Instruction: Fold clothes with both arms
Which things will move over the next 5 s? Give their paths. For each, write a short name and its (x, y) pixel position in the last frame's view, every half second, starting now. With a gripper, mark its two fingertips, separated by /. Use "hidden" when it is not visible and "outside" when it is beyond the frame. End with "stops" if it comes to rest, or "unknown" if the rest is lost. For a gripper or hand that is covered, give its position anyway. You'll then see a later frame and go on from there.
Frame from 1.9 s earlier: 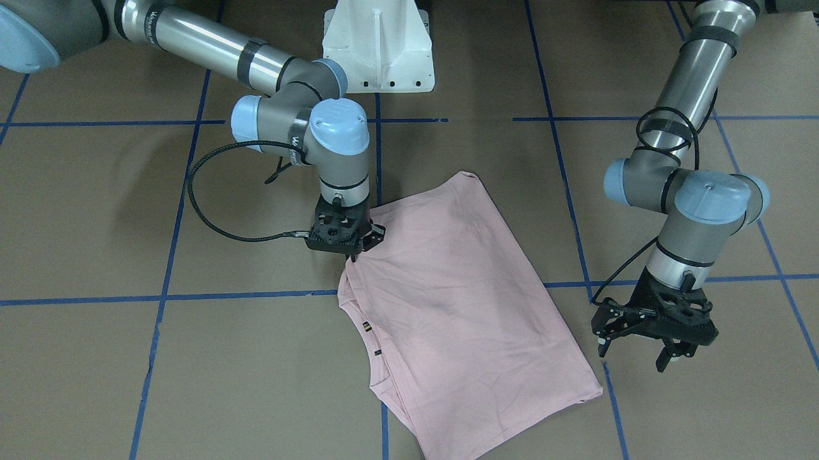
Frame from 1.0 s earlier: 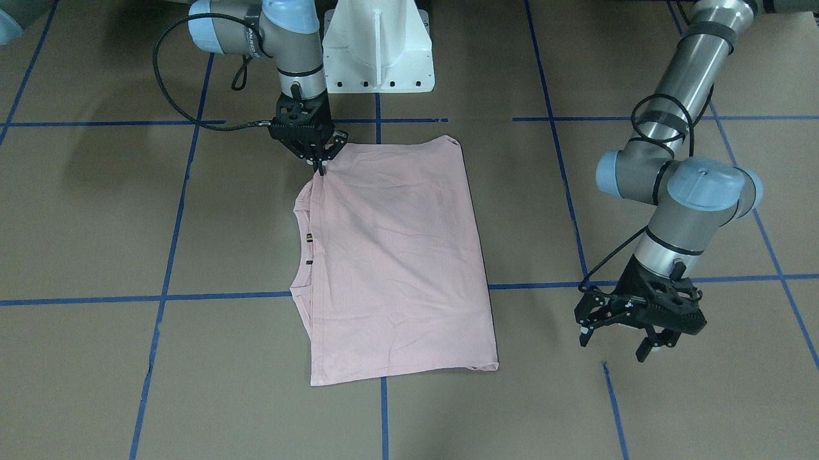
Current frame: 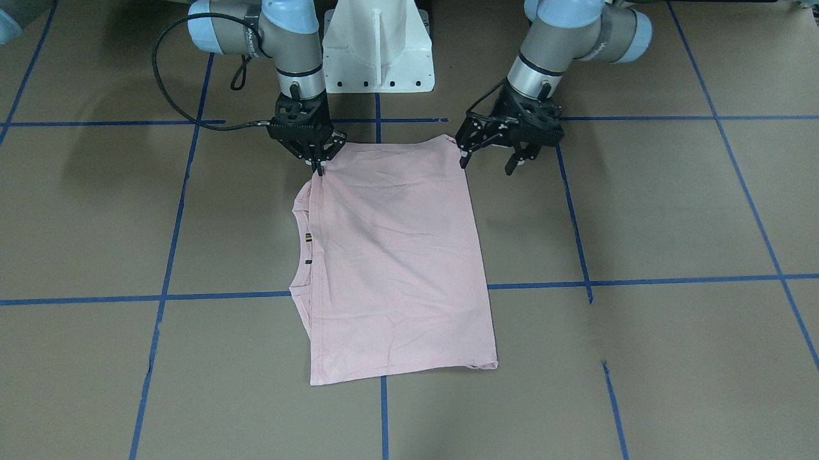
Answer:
pink shirt: (394, 263) (394, 263) (394, 263) (394, 263) (394, 263) (394, 263) (394, 263) (388, 245) (374, 206) stops
robot's left gripper: (492, 164)/(452, 159) (469, 156)/(445, 155) (463, 151)/(441, 150) (460, 149)/(440, 148) (460, 149)/(440, 148) (460, 149)/(440, 148) (452, 148)/(446, 148) (446, 141)/(445, 141) (441, 84)/(440, 84) (438, 62)/(437, 62) (443, 115)/(442, 115)
robot's right gripper: (321, 174)/(319, 174) (321, 174)/(319, 174) (321, 174)/(319, 174) (321, 174)/(319, 174) (321, 174)/(319, 174) (321, 174)/(319, 174) (321, 174)/(319, 174) (321, 171)/(319, 171) (307, 114)/(305, 114) (305, 92)/(302, 92) (307, 127)/(305, 127)

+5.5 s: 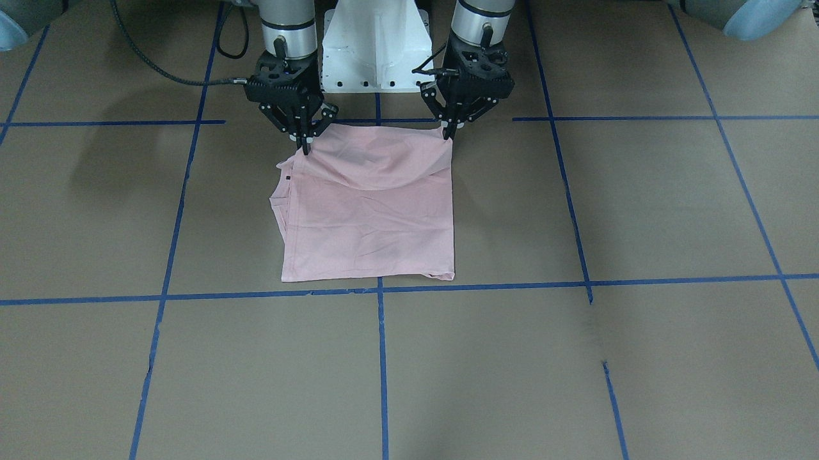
pink shirt: (367, 204) (366, 225) stops
robot's left gripper: (447, 173)/(446, 173) (496, 298)/(467, 296) (531, 298)/(480, 289) (614, 248)/(558, 230) (809, 228)/(740, 205) outside/(816, 193) outside outside stops
robot's right gripper: (304, 184)/(302, 183) (313, 290)/(286, 287) (299, 309)/(247, 308) (201, 281)/(141, 286) (28, 252)/outside outside outside outside outside stops

